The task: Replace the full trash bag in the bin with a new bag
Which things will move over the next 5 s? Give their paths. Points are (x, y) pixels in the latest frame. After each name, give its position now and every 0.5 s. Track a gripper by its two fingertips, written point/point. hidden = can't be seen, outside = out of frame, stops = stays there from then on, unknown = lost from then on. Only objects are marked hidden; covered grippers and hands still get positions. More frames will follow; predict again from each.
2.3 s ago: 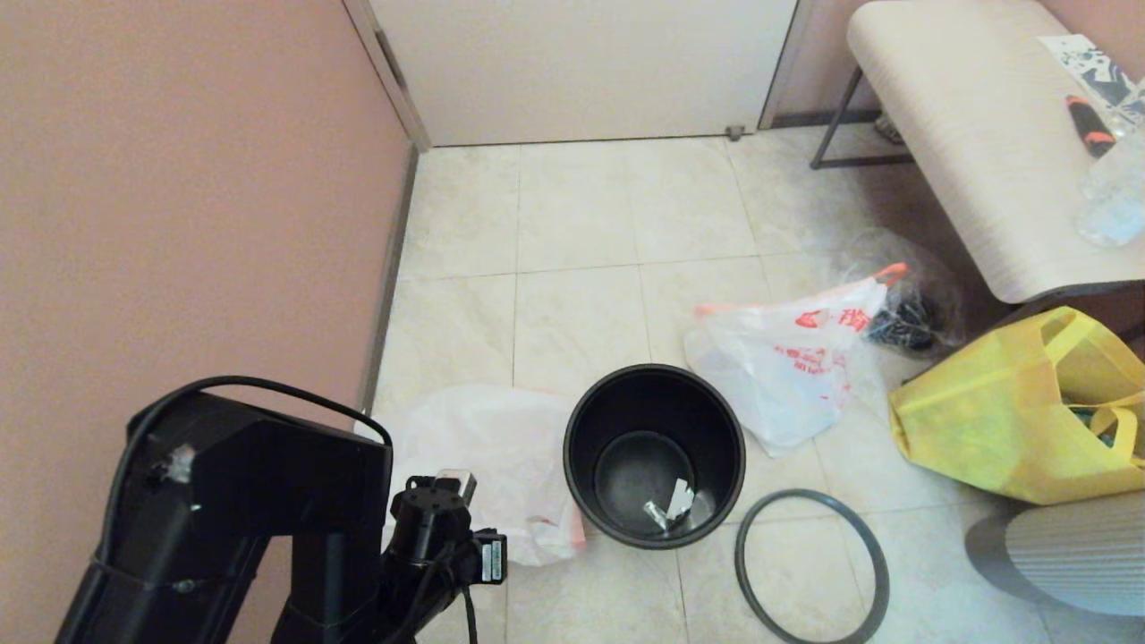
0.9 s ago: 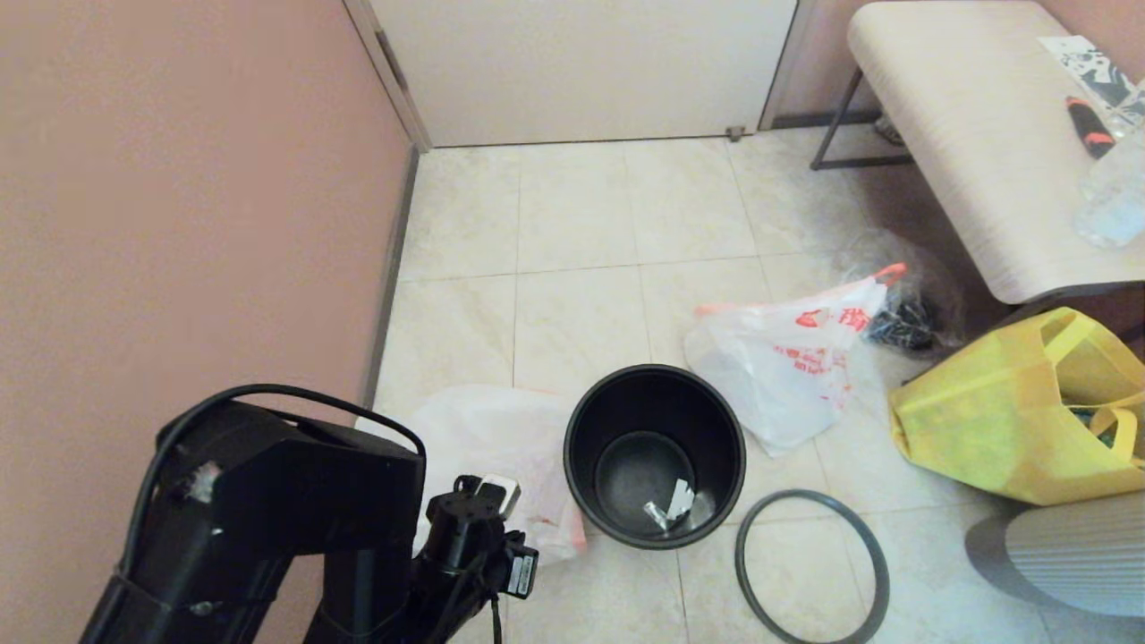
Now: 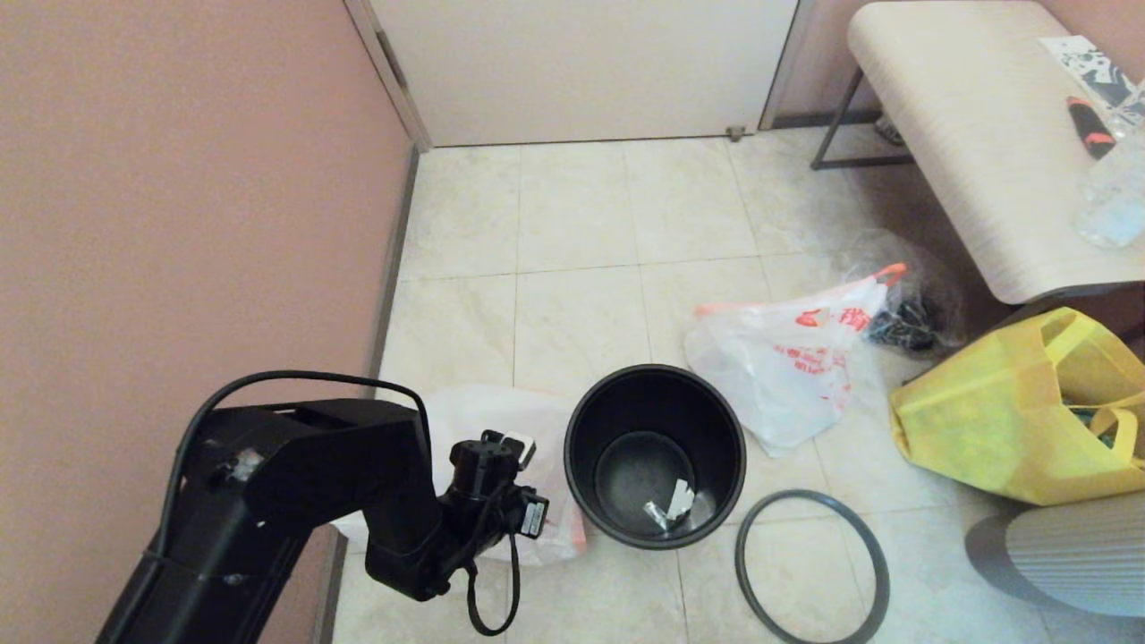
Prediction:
black trash bin: (655, 456) (655, 456) (664, 458) (683, 463) stops
robot's left gripper: (531, 493)/(532, 494) (528, 459)/(529, 459) (563, 449)/(564, 449) (575, 469)/(576, 469) (557, 468)/(585, 475) (551, 469)/(597, 481) (544, 466)/(595, 482) (526, 470)/(580, 486) (517, 464)/(564, 479) (538, 476)/(539, 476) (543, 490)/(543, 491)

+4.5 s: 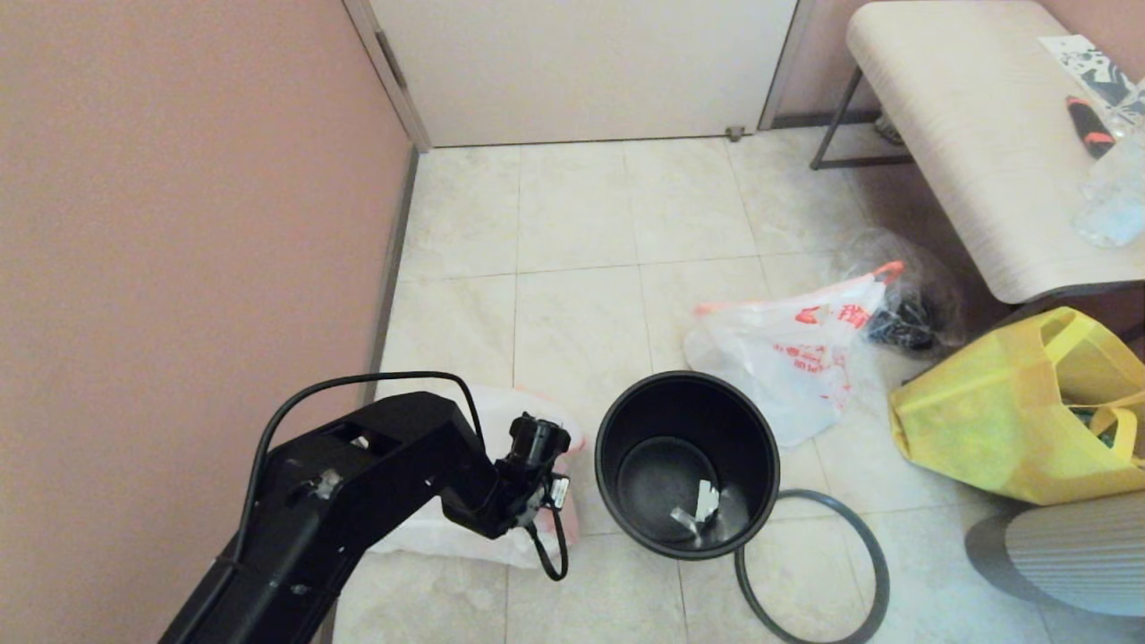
white plastic bag with pink rim: (469, 476) (469, 488) (485, 509) (498, 535) (528, 541) (579, 521) (635, 502) (727, 488) (819, 473) (849, 440) (810, 390)
robot's left gripper: (538, 477)/(539, 477) (544, 493)/(545, 493) (546, 508)/(547, 508) (528, 500)/(529, 500) (527, 508)/(528, 507) (588, 476)/(589, 475) (681, 401)/(684, 401) (836, 331)/(839, 330) (934, 343)/(938, 342) (875, 305)/(878, 304) (816, 231)/(818, 229)

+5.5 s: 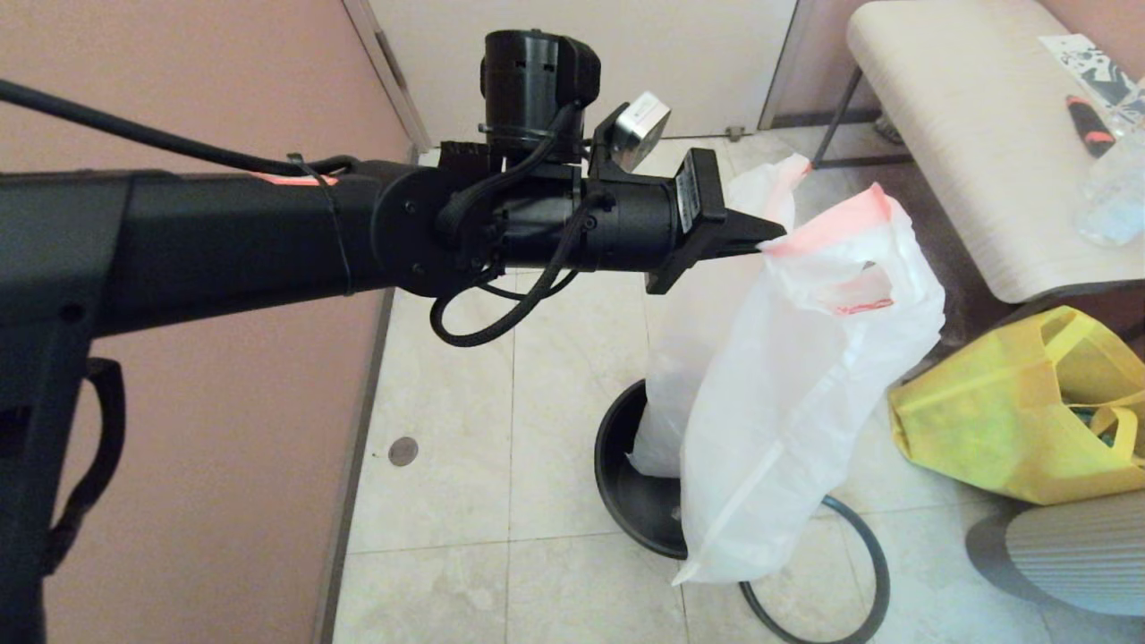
white plastic bag with pink rim: (784, 368) (754, 362) (745, 350) (737, 349) (738, 346) (735, 348) (730, 361) (730, 371) (732, 383) (733, 394) (730, 405)
robot's left gripper: (782, 241)/(784, 240) (710, 226)/(711, 225) (681, 208)/(682, 208) (660, 225)/(661, 224) (665, 240)/(666, 240) (656, 292)/(657, 292) (635, 362)/(636, 361) (632, 377)/(633, 377) (644, 406)/(645, 405) (643, 411)/(644, 411) (633, 417)/(634, 417)
robot's right gripper: outside outside (962, 450)/(964, 450) (774, 481)/(776, 481) (717, 480)/(718, 480) (696, 452)/(697, 452) (717, 481)/(718, 481) (790, 474)/(792, 474) (846, 386)/(870, 396) (819, 401)/(884, 430) (795, 404)/(857, 429)

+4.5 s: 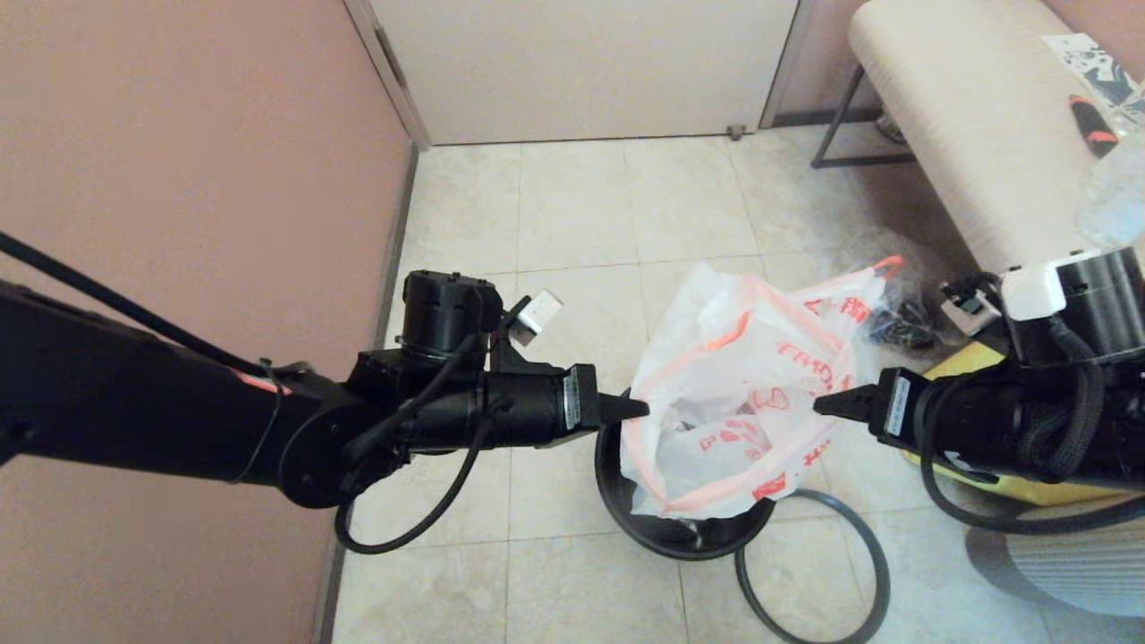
white plastic bag with pink rim: (733, 394) (731, 404) (726, 407) (724, 411) (715, 426) (689, 426) (684, 434) (683, 438) (682, 411) (678, 402) (675, 440)
robot's left gripper: (644, 411)/(645, 411) (634, 418)/(635, 418) (624, 408)/(625, 408) (613, 401)/(628, 396) (546, 450)/(599, 434) (530, 484)/(601, 467) (562, 523)/(643, 513) (593, 537)/(642, 530) (619, 471)/(620, 471) (575, 424)/(576, 424) (578, 473)/(579, 472)
robot's right gripper: (821, 399)/(884, 428) (793, 399)/(858, 425) (825, 454)/(827, 454) (808, 454)/(810, 454) (789, 436)/(790, 436) (753, 413)/(755, 413) (746, 404)/(747, 404) (745, 399)/(746, 400) (735, 368)/(736, 368) (758, 409)/(760, 409) (766, 504)/(767, 505)

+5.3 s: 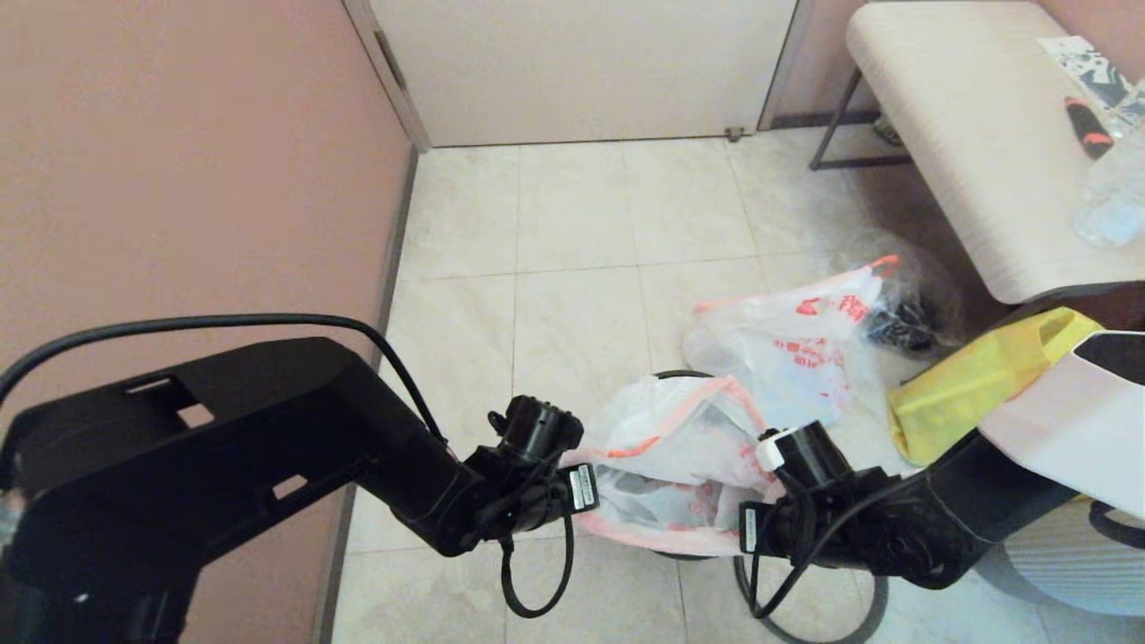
white plastic bag with pink rim: (673, 465) (656, 446) (639, 428) (634, 416) (638, 410) (636, 399) (631, 400) (620, 407) stops
black trash bin: (687, 465) (660, 429) (645, 408) (642, 401) (644, 401) (633, 388) (624, 383) stops
robot's left gripper: (575, 491)/(576, 491) (575, 498)/(576, 497) (539, 489)/(540, 488) (542, 478)/(543, 478) (545, 467)/(546, 467) (540, 468)/(542, 468) (537, 462)/(539, 462) (503, 503)/(547, 495) (512, 515)/(581, 496) (484, 492)/(556, 471) (478, 473)/(544, 450)
robot's right gripper: (761, 527)/(762, 527) (737, 482)/(739, 482) (715, 457)/(716, 458) (744, 450)/(746, 450) (740, 461)/(742, 461) (722, 422)/(724, 422) (713, 418)/(714, 418) (714, 416)/(715, 416) (713, 418)/(715, 418) stops

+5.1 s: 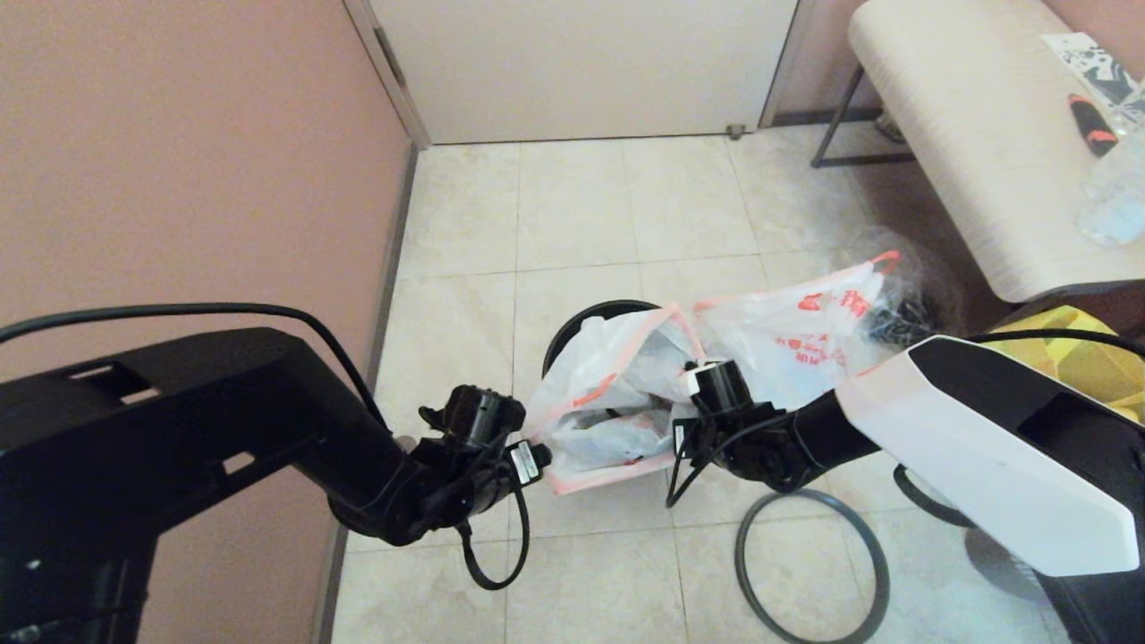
white plastic bag with pink rim: (615, 399) (612, 395) (615, 390) (612, 399) (608, 404) (616, 392) (620, 385) (619, 385) (596, 399) (532, 436) (530, 428)
black trash bin: (623, 383) (621, 383) (619, 383) (619, 383) (619, 383) (619, 383) (619, 382) (617, 381) (595, 399) (527, 439) (524, 422)
robot's left gripper: (480, 481)/(545, 454) (478, 479)/(538, 439) (491, 480)/(546, 426) (496, 483)/(554, 425) (517, 492)/(582, 440) (541, 453)/(597, 408) (545, 438)/(597, 397) (558, 432)/(586, 410) (540, 444)/(546, 439) (472, 499)/(479, 493) (479, 479)/(485, 474)
robot's right gripper: (702, 426)/(704, 426) (692, 437)/(693, 437) (691, 444)/(692, 444) (691, 446)/(692, 446) (692, 445)/(693, 445) (692, 441)/(693, 441) (692, 438)/(694, 438) (692, 435)/(694, 435) (667, 439)/(668, 439) (618, 463)/(620, 463) (599, 472)/(623, 462)

